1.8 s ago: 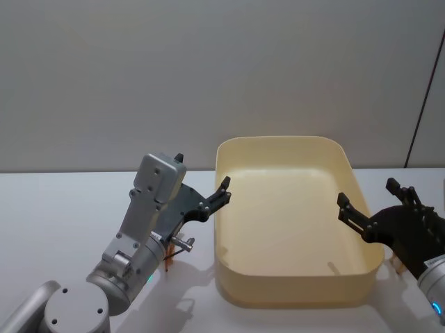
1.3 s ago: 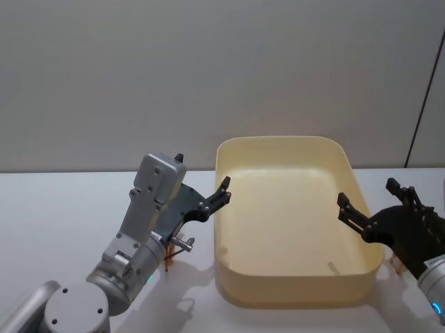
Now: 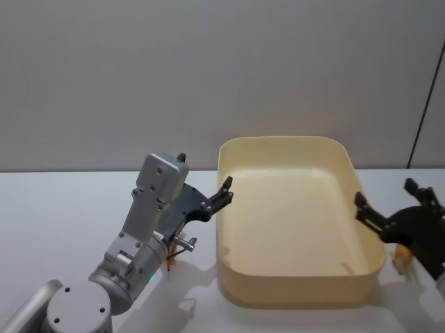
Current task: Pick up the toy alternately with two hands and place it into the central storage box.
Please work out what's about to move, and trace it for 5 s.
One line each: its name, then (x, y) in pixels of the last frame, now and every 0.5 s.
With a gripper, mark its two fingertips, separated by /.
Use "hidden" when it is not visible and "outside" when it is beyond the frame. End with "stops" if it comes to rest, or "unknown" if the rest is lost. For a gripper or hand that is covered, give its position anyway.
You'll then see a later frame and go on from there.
tan toy cow: (403, 242) (403, 242) (403, 242) (403, 242) (403, 242) (403, 242) (401, 210) (400, 177) (399, 144) (348, 178) (306, 221)
robot's right gripper: (354, 194)/(401, 179) (406, 201)/outside (416, 234)/outside (404, 244)/outside (382, 244)/(427, 236) (383, 243)/(413, 237) (389, 240)/(405, 237) (395, 204)/(413, 202) (383, 151)/(402, 149) (344, 166)/(362, 162) (320, 178)/(355, 168)

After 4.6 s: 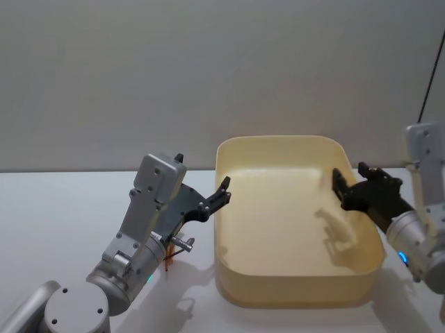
tan toy cow: (337, 187) (299, 230) (299, 230) (299, 230) (299, 230) (299, 230) (299, 230) (299, 230) (299, 230) (299, 230) (294, 233)
black toy panther: hidden hidden (435, 230) (435, 230) (435, 230) (435, 230) (435, 230) (421, 218) (398, 199) (374, 180) (342, 217)
robot's right gripper: (338, 169)/(358, 164) (320, 175)/(359, 164) (382, 151)/(430, 143) (442, 186)/outside outside (430, 230)/outside (425, 231)/outside (428, 229)/(443, 226) (411, 205)/(425, 202) (375, 168)/(389, 165) (334, 189)/(354, 181)

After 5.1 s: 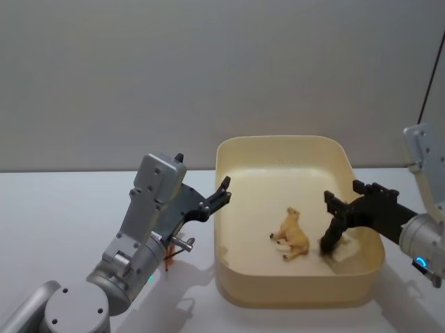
black toy panther: (334, 232) (323, 226) stops
orange toy tiger: (170, 234) (170, 234) (170, 234) (170, 234) (170, 234) (170, 234) (170, 234) (170, 233) (168, 229) (172, 209) (188, 169)
robot's left gripper: (178, 158)/(223, 179) (178, 158)/(223, 179) (179, 161)/(224, 182) (170, 180)/(214, 196) (157, 189)/(201, 201) (150, 200)/(193, 211) (143, 216)/(186, 222) (146, 224)/(182, 227) (155, 226)/(174, 227) (155, 209)/(168, 210) (166, 158)/(179, 161)
robot's right gripper: (328, 192)/(352, 183) (335, 190)/(375, 175) (382, 177)/(427, 167) (399, 173)/(444, 164) (404, 172)/outside stops

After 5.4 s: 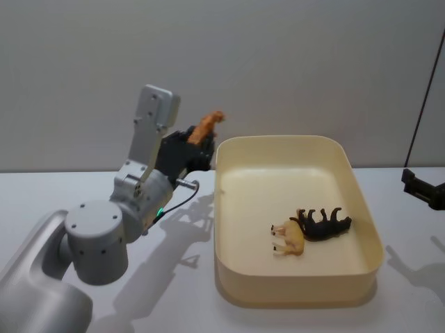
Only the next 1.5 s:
orange toy tiger: (200, 137) (240, 139) (259, 210) (253, 207)
robot's left gripper: (195, 131)/(208, 135) (236, 134)/(248, 140) (257, 149)/(274, 162) (256, 151)/(288, 175)

